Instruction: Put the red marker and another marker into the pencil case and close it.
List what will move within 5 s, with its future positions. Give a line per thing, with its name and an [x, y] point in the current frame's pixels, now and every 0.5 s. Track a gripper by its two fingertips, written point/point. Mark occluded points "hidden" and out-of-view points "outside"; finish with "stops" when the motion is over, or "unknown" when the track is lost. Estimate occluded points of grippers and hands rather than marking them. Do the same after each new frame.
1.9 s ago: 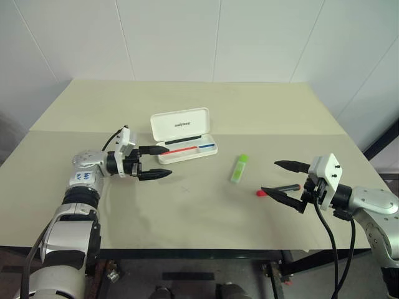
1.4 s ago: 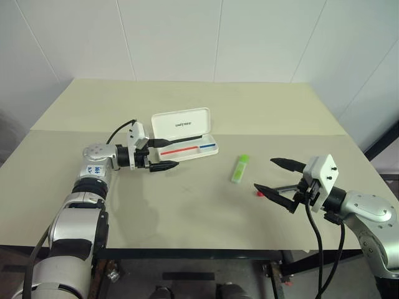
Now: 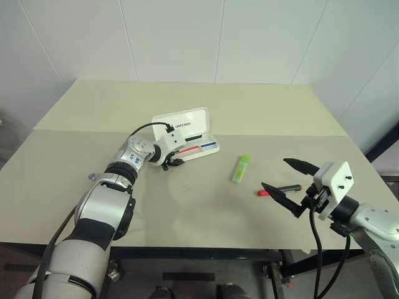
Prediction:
white pencil case: [185, 136] [190, 140] [190, 162] [192, 172] [190, 175] [187, 176] [184, 176] [183, 176] stops
red-capped black marker: [279, 190] [281, 191] [281, 191] [282, 191] [281, 191] [278, 190] [275, 189] [274, 188] [274, 189] [263, 179] [224, 171]
left gripper: [180, 151]/[185, 161] [179, 156]/[181, 168] [175, 176]/[174, 190] [179, 185]/[177, 205] [183, 181]/[181, 207] [175, 176]/[174, 204] [163, 170]/[164, 199] [153, 167]/[154, 197] [151, 164]/[152, 195] [151, 156]/[152, 184] [151, 151]/[154, 176]
right gripper: [283, 159]/[261, 182] [279, 162]/[261, 187] [274, 159]/[258, 185] [270, 159]/[256, 184] [270, 162]/[257, 188] [270, 167]/[261, 192] [267, 175]/[266, 200] [263, 180]/[264, 201] [262, 186]/[261, 196] [251, 175]/[249, 184] [212, 165]/[211, 173]

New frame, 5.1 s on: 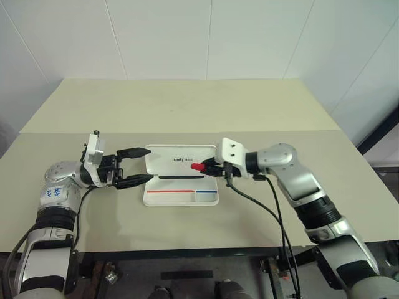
red-capped black marker: [213, 169] [191, 172] [178, 177] [181, 183] stops
left gripper: [152, 151]/[154, 176] [144, 158]/[147, 183] [144, 158]/[146, 183] [147, 159]/[149, 184] [151, 158]/[153, 183] [158, 151]/[160, 176] [163, 153]/[165, 178] [162, 154]/[164, 179] stops
right gripper: [201, 163]/[199, 172] [178, 166]/[177, 175] [166, 170]/[165, 179] [163, 164]/[163, 192] [212, 165]/[204, 196] [264, 153]/[240, 160] [254, 162]/[231, 168] [252, 165]/[229, 167] [250, 167]/[228, 165] [249, 168]/[226, 164] [248, 168]/[224, 163]

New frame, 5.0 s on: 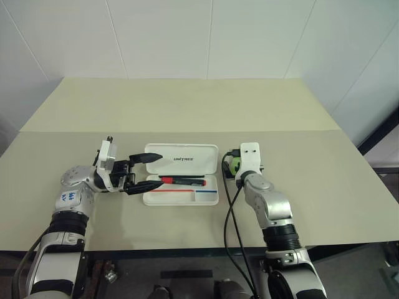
green highlighter: [235, 167] [236, 165] [254, 158] [246, 131] [180, 174] [174, 185] [170, 196] [171, 197] [172, 197] [175, 196] [177, 196]
left gripper: [163, 156]/[165, 182] [164, 156]/[165, 182] [164, 156]/[165, 182] [157, 153]/[158, 179] [147, 157]/[149, 184] [147, 161]/[148, 189] [147, 164]/[148, 192] [149, 168]/[150, 197] [123, 159]/[143, 173] [82, 165]/[110, 158] [84, 173]/[108, 168]
right gripper: [248, 168]/[224, 163] [244, 167]/[229, 163] [258, 157]/[250, 157] [245, 123]/[236, 133] [176, 166]/[172, 181] [169, 178]/[166, 191] [163, 186]/[161, 200] [170, 162]/[166, 191] [208, 157]/[203, 187] [216, 151]/[208, 178] [214, 150]/[205, 175]

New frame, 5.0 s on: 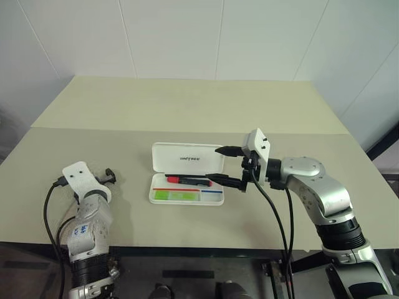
small translucent blue item: hidden hidden hidden [165, 118] [219, 178] [214, 190] [213, 191] stops
left gripper: [84, 173]/[108, 168] [91, 173]/[100, 173] [100, 163]/[106, 163] [166, 116]/[171, 121] [220, 174]/[221, 183] [215, 186]/[217, 195] [213, 165]/[215, 182] [211, 138]/[214, 166] [168, 116]/[177, 141] [156, 126]/[157, 129] [155, 135]/[155, 137]
right gripper: [214, 150]/[205, 175] [215, 149]/[205, 174] [217, 148]/[208, 173] [233, 151]/[222, 177] [256, 154]/[243, 179] [266, 158]/[249, 181] [266, 156]/[249, 181] [265, 156]/[249, 181] [266, 148]/[252, 176] [264, 148]/[252, 176] [266, 153]/[254, 181]

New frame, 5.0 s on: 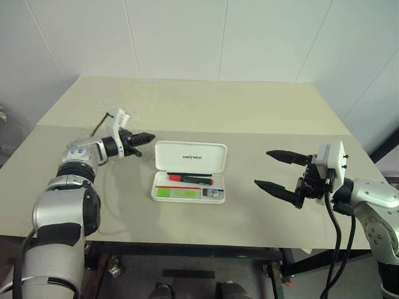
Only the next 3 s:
white pencil case: [190, 173] [189, 174] [189, 180] [189, 186] stops
left gripper: [155, 135]/[155, 137] [165, 143]/[166, 146] [174, 154]/[175, 156] [178, 168]/[179, 170] [182, 174]/[182, 176] [188, 154]/[189, 161] [173, 139]/[175, 162]
right gripper: [266, 153]/[254, 181] [275, 160]/[270, 189] [282, 154]/[284, 184] [286, 145]/[289, 174] [286, 147]/[288, 177] stops

